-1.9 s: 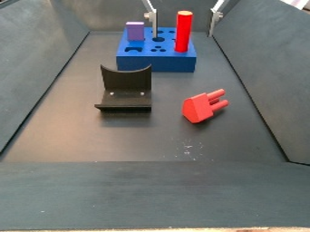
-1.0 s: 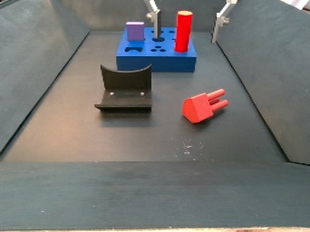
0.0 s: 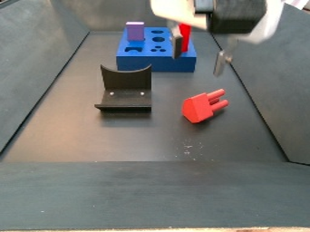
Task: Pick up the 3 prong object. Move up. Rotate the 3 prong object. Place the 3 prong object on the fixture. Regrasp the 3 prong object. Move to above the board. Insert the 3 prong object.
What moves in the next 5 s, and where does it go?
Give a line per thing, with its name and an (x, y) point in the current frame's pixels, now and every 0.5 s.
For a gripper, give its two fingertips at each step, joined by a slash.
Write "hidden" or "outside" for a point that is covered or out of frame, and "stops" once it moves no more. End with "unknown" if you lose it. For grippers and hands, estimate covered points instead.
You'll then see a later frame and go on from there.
red three-prong object: (203, 106) (203, 106) (203, 106) (203, 106) (201, 103) (201, 103) (201, 103) (199, 101) (197, 100) (198, 94) (202, 81)
gripper: (180, 60)/(215, 76) (182, 73)/(210, 92) (182, 89)/(206, 109) (183, 103)/(203, 124) (187, 109)/(197, 118) (187, 109)/(196, 118) (187, 109)/(196, 118) (187, 107)/(196, 116) (183, 105)/(192, 114) (185, 99)/(194, 108) (191, 89)/(201, 98)

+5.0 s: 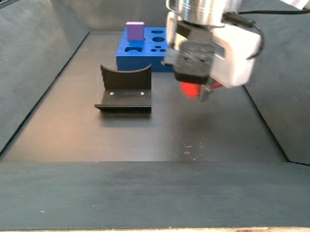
red three-prong object: (202, 81) (215, 82) (220, 84) (222, 87) (222, 89) (219, 90) (215, 95) (211, 103) (207, 111) stops
gripper: (191, 89)/(201, 98) (201, 89)/(210, 98) (203, 88)/(206, 98) (206, 89)/(203, 98) (209, 89)/(200, 97) (211, 91)/(198, 95) (212, 92)/(197, 94) (213, 95)/(197, 95) (210, 109)/(194, 109) (220, 103)/(185, 103) (225, 85)/(187, 85)

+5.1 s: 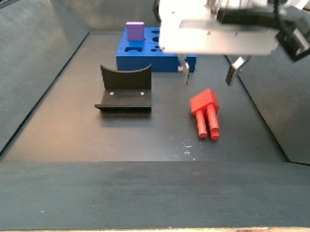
gripper: (226, 81)/(188, 81) (226, 74)/(191, 80) (221, 72)/(196, 85) (215, 70)/(202, 88) (208, 69)/(210, 90) (202, 69)/(217, 90) (196, 70)/(223, 88) (192, 72)/(228, 86) (189, 75)/(230, 83) (189, 78)/(229, 79) (188, 89)/(226, 90)

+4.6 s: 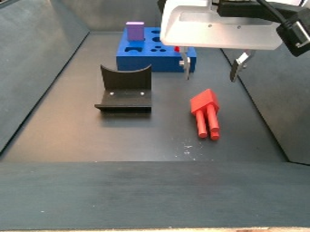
red three-prong object: (206, 113) (206, 113) (206, 113) (207, 107) (211, 93) (212, 75) (212, 55) (212, 34) (193, 30) (174, 30) (154, 25)
gripper: (189, 78)/(229, 79) (188, 93)/(225, 94) (186, 106)/(221, 107) (194, 107)/(209, 107) (197, 91)/(213, 92) (199, 74)/(217, 75) (205, 48)/(225, 49) (195, 36)/(214, 36) (175, 35)/(193, 35) (159, 35)/(176, 35) (141, 27)/(159, 28)

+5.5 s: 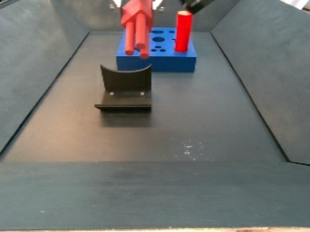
red three-prong object: (137, 26) (123, 28) (126, 51) (126, 75) (125, 80) stops
gripper: (126, 22)/(145, 23) (114, 20)/(133, 21) (117, 42)/(134, 41) (117, 68)/(133, 68) (117, 69)/(132, 68) (104, 56)/(140, 56) (98, 27)/(139, 27) (101, 6)/(141, 3) (101, 8)/(141, 4) (101, 10)/(142, 6) (101, 10)/(143, 6)

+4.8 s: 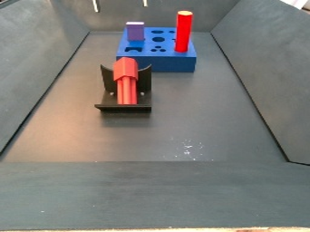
red three-prong object: (126, 80) (126, 80) (126, 80) (126, 80) (126, 80) (126, 80) (126, 80) (125, 69) (124, 46) (121, 16) (119, 1)
gripper: (101, 10)/(142, 6) (101, 8)/(144, 6) (101, 6)/(145, 4) (104, 19)/(146, 16) (109, 51)/(147, 48) (111, 73)/(146, 70) (110, 79)/(145, 76) (119, 74)/(135, 73) (116, 43)/(133, 42) (112, 7)/(130, 6) outside

